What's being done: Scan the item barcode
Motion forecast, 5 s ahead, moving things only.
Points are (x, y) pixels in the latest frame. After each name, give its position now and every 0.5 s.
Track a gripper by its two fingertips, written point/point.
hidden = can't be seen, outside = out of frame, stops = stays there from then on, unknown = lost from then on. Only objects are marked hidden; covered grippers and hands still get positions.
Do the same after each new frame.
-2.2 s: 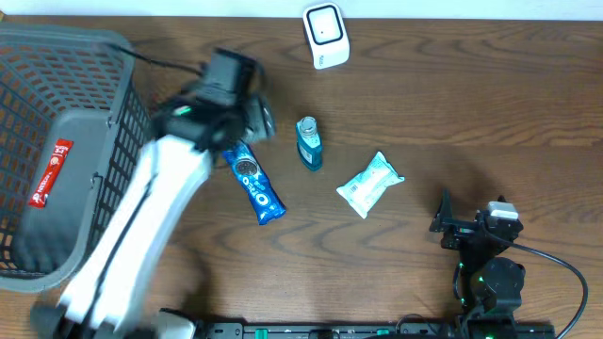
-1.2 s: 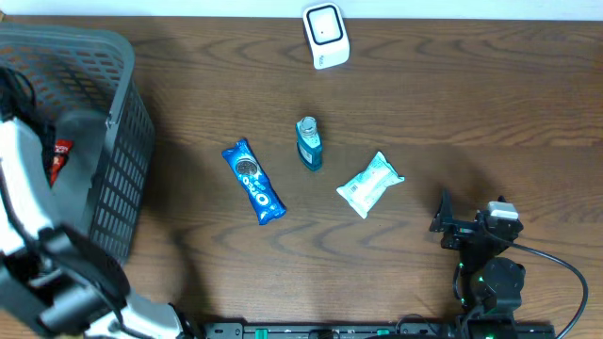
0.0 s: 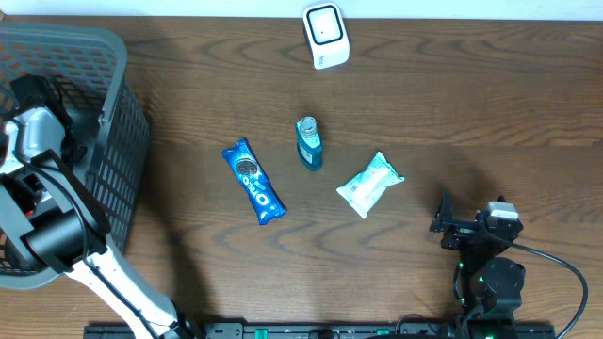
red Nescafe sachet: (40, 190) (42, 193) (43, 203) (45, 208) (44, 207) (41, 209) (34, 219) (34, 223) (34, 227) hidden hidden
robot's left gripper: (54, 171)/(54, 170) (51, 190)/(53, 181) (55, 206)/(57, 188) (53, 216)/(52, 197) (36, 222)/(37, 199) (28, 220)/(49, 194) (57, 243)/(44, 210) (60, 238)/(38, 208) (31, 227)/(29, 186) (16, 219)/(36, 181) (15, 220)/(44, 185)

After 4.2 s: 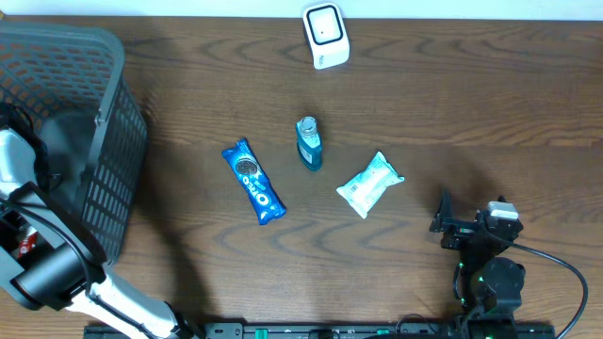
red Nescafe sachet: (34, 229) hidden hidden hidden (51, 225) (84, 171) (105, 103) (222, 108) (337, 141) (381, 172) (390, 186)
robot's left gripper: (30, 229)/(31, 188) (20, 223)/(46, 187) (20, 217)/(46, 183) (42, 211)/(44, 209) (67, 189)/(68, 188) (55, 119)/(57, 118) (55, 74)/(57, 73) (265, 89)/(266, 89) (362, 117)/(362, 117) (429, 167)/(430, 168) (411, 170)/(422, 176)

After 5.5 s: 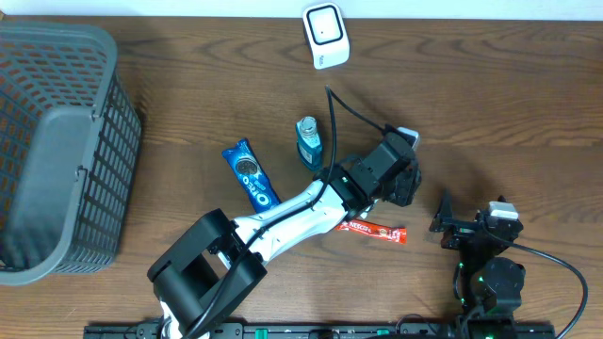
blue mouthwash bottle: (309, 144) (309, 144) (309, 144) (309, 144) (309, 144) (309, 144) (309, 144) (311, 143) (313, 145) (324, 165) (327, 183)
robot's left gripper: (397, 171)/(420, 180) (362, 130)/(409, 145) (280, 15)/(359, 33) outside outside outside outside outside outside outside outside
robot's right gripper: (447, 190)/(496, 197) (447, 190)/(496, 197) (442, 188)/(492, 193) (404, 207)/(451, 190) (341, 218)/(372, 194) (318, 158)/(356, 137) (294, 143)/(335, 126) (294, 134)/(320, 124) (299, 136)/(312, 131) (310, 152)/(324, 145) (321, 173)/(330, 169)

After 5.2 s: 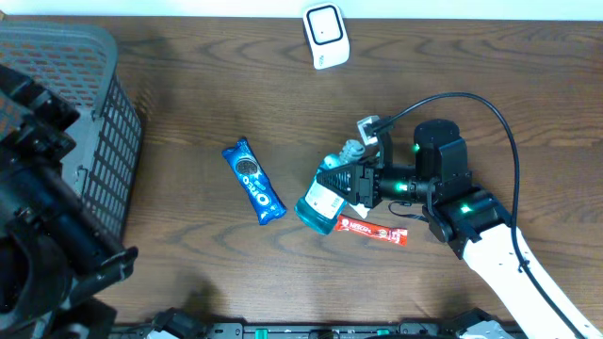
blue mouthwash bottle: (327, 191) (349, 149) (370, 104) hidden hidden (348, 15) (337, 16) (396, 22) (490, 44) hidden hidden
robot's right gripper: (318, 178)/(327, 174) (332, 151)/(342, 146) (356, 87)/(371, 81) (354, 39)/(368, 32) (344, 4)/outside (322, 9)/outside (313, 16)/(319, 7) (346, 10)/(353, 2) (485, 34)/(494, 26) (585, 119)/(599, 115) outside

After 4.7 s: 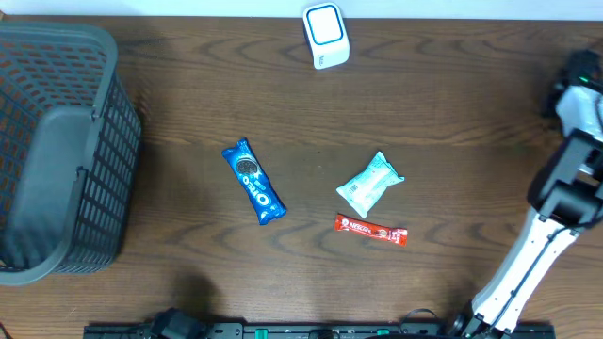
mint green wipes pack: (370, 185) (370, 185) (370, 185) (370, 185) (370, 185) (370, 185) (367, 187) (361, 192) (358, 146) (376, 48) (349, 8)
robot's right gripper: outside outside (491, 103)/(535, 99) (374, 134)/(416, 136) (378, 128)/(414, 128) (387, 156)/(418, 157) (370, 174)/(393, 177) (378, 184)/(378, 184) (374, 146)/(374, 146) (393, 13)/(394, 13) (357, 2)/(358, 2)

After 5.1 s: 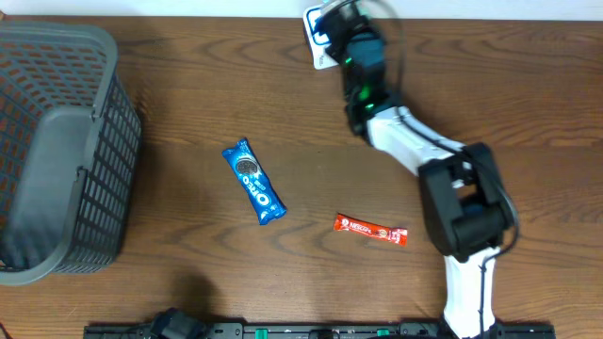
mint green wipes pack: (337, 9) (344, 36) (354, 33) (504, 8) hidden hidden (586, 163) stops
robot's right gripper: (346, 9)/(346, 9) (344, 39)/(344, 39) (352, 36)/(352, 36) (512, 3)/(513, 2) outside outside (460, 117)/(505, 104) (354, 189)/(381, 155) (332, 221)/(358, 181) (337, 242)/(363, 208) (356, 240)/(370, 223)

